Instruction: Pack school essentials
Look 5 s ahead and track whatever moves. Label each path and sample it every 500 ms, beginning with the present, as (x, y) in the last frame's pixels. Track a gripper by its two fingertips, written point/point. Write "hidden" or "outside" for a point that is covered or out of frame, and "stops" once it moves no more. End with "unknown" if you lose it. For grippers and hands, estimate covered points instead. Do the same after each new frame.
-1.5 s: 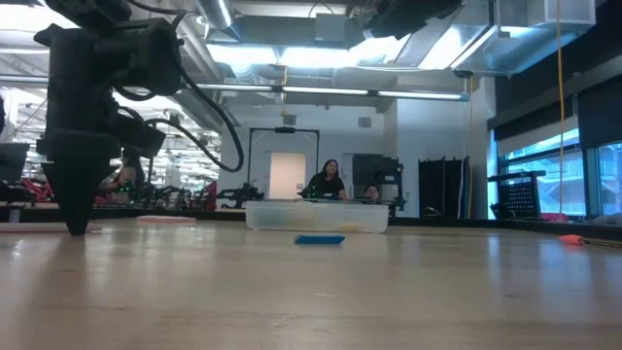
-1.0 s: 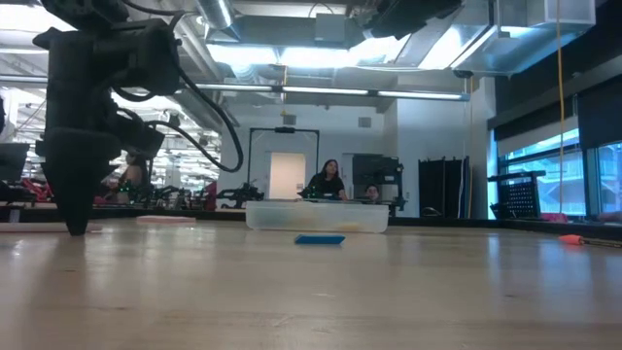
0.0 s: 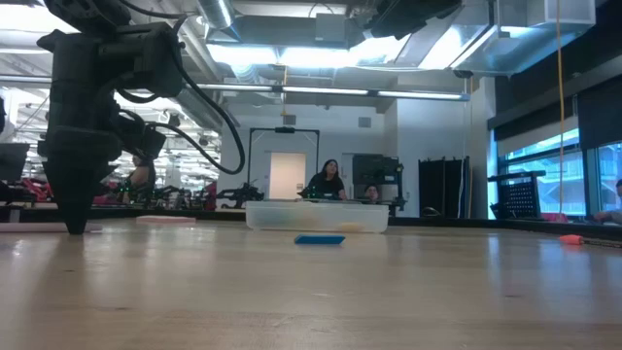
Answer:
pale pink pen: (47, 227) (47, 226) (47, 225) (60, 216) (128, 171) (239, 135) (290, 158) (286, 189) (286, 202) (286, 218) (287, 224)
robot's left gripper: (63, 237)/(65, 242) (65, 238)/(66, 240) (71, 236)/(72, 237) (98, 223)/(98, 224) (170, 173)/(171, 172) (280, 120)/(281, 119) (321, 138)/(322, 138) (320, 171)/(321, 171) (318, 179)/(319, 179) (317, 179)/(319, 180) (317, 162)/(321, 161)
robot's right gripper: (383, 29)/(376, 36) (383, 29)/(376, 36) (383, 29)/(376, 36) (393, 23)/(386, 31) (409, 10)/(400, 19) (412, 12)/(403, 20) (412, 12)/(403, 20) (413, 12)/(404, 21) (401, 48)/(398, 52) (401, 48)/(398, 52) (420, 38)/(414, 44)

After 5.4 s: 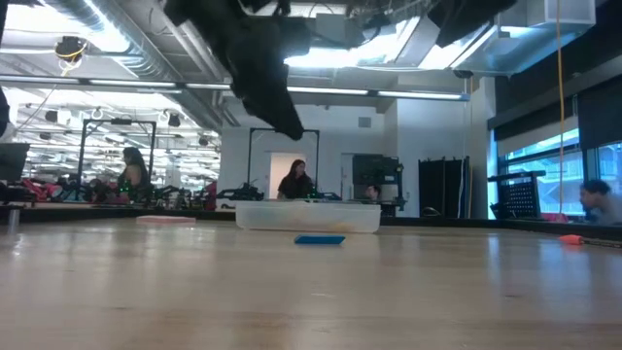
blue eraser: (320, 239) (320, 239) (320, 239) (320, 239) (320, 239) (320, 239) (320, 239) (317, 210) (314, 182) (322, 168) (331, 174)
robot's left gripper: (299, 138)/(300, 134) (312, 178)/(314, 177) (311, 200)/(314, 201) (310, 203)/(314, 204) (313, 239)/(319, 245) (317, 243)/(322, 248) (318, 244)/(320, 247) (315, 238)/(318, 241) (316, 182)/(319, 182) (320, 168)/(323, 168) (333, 169)/(336, 170)
robot's right gripper: (450, 40)/(441, 47) (451, 35)/(442, 42) (451, 35)/(442, 42) (451, 34)/(441, 42) (450, 33)/(440, 40) (450, 33)/(440, 40) (450, 33)/(440, 41) (450, 33)/(440, 40) (445, 29)/(436, 37) (419, 43)/(415, 47) (411, 47)/(410, 49)

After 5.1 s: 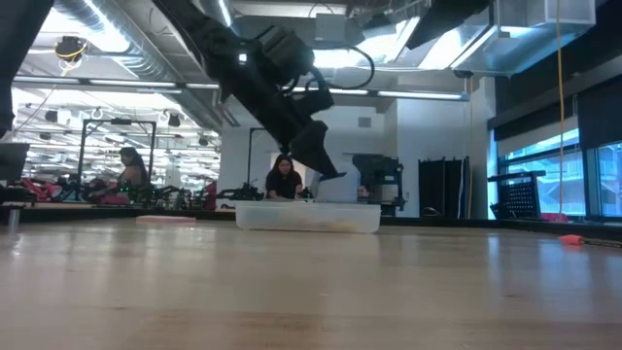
blue eraser: (332, 176) (332, 182) (330, 194) (328, 206) hidden hidden hidden hidden hidden hidden hidden
robot's left gripper: (333, 174)/(336, 175) (334, 180)/(336, 181) (334, 192)/(337, 193) (331, 206)/(334, 208) (329, 186)/(337, 188) (297, 141)/(305, 138) (261, 113)/(267, 103) (250, 83)/(256, 73) stops
robot's right gripper: (410, 47)/(409, 48) (410, 46)/(409, 48) (410, 46)/(409, 48) (409, 45)/(408, 47) (409, 45)/(408, 47) (408, 45)/(408, 47) (407, 43)/(407, 46) (434, 45)/(432, 53) (521, 94)/(525, 97) (523, 112)/(536, 116) (559, 202)/(575, 200)

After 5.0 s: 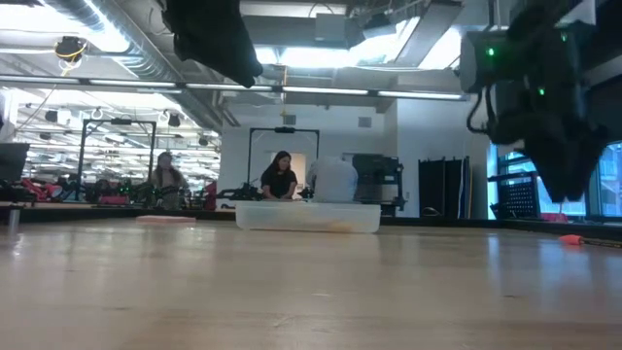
pencil with orange eraser cap: (595, 242) (595, 242) (595, 242) (577, 222) (559, 202) (516, 187) (437, 179) (357, 171) (326, 169) (327, 169) (309, 207)
robot's left gripper: (252, 85)/(259, 75) (252, 85)/(259, 75) (252, 85)/(259, 75) (252, 85)/(259, 75) (252, 85)/(259, 76) (252, 85)/(259, 76) (251, 92)/(260, 84) (234, 108)/(245, 104) (230, 111)/(241, 109) stops
robot's right gripper: (559, 202)/(575, 200) (570, 233)/(586, 231) (575, 249)/(592, 247) (579, 248)/(584, 248) (535, 224)/(538, 224) (433, 141)/(435, 143) (334, 97)/(335, 98) (294, 126)/(295, 126) (295, 137)/(296, 137) (297, 140)/(299, 141) (300, 143)/(302, 144)

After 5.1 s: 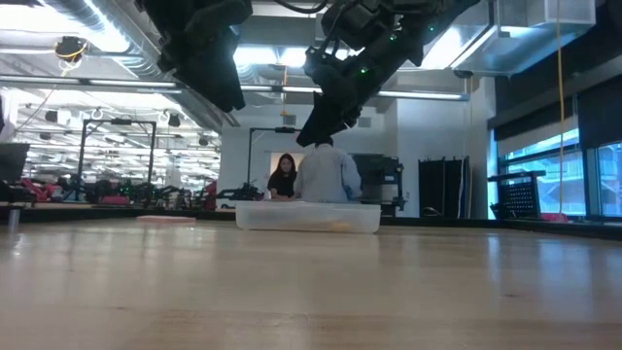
pencil with pink eraser cap: hidden hidden hidden hidden hidden hidden hidden hidden hidden (595, 243) (499, 170)
robot's left gripper: (230, 111)/(241, 109) (230, 111)/(241, 108) (219, 102)/(230, 94) (195, 75)/(203, 60) (195, 56)/(195, 35) (193, 56)/(193, 36) (185, 52)/(182, 29) stops
robot's right gripper: (300, 143)/(303, 144) (315, 143)/(317, 144) (382, 82)/(379, 91) (552, 8)/(522, 34) outside outside outside outside outside outside (441, 160)/(433, 160)

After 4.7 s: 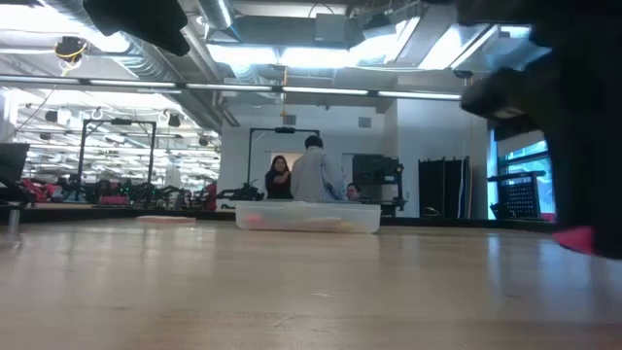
pencil with pink eraser cap: (595, 243) (435, 122) (353, 129) (318, 146) (314, 170) (311, 190) (311, 196) (302, 215) (299, 220) stops
robot's left gripper: (185, 52)/(182, 29) (185, 52)/(183, 29) (192, 61)/(193, 48) (199, 80)/(204, 77) (202, 93)/(209, 96) (200, 102)/(207, 107) (202, 105)/(210, 111) (202, 105)/(210, 111) (192, 106)/(203, 111) (161, 121)/(174, 125) (169, 142)/(182, 143)
robot's right gripper: (589, 250)/(571, 246) (364, 107)/(359, 108) (284, 104)/(283, 105) (263, 121)/(263, 121) (262, 164)/(262, 164) (264, 174)/(265, 174) (266, 181)/(266, 181) (267, 181)/(268, 182) (298, 185)/(299, 185) (306, 133)/(306, 135) (320, 102)/(320, 105)

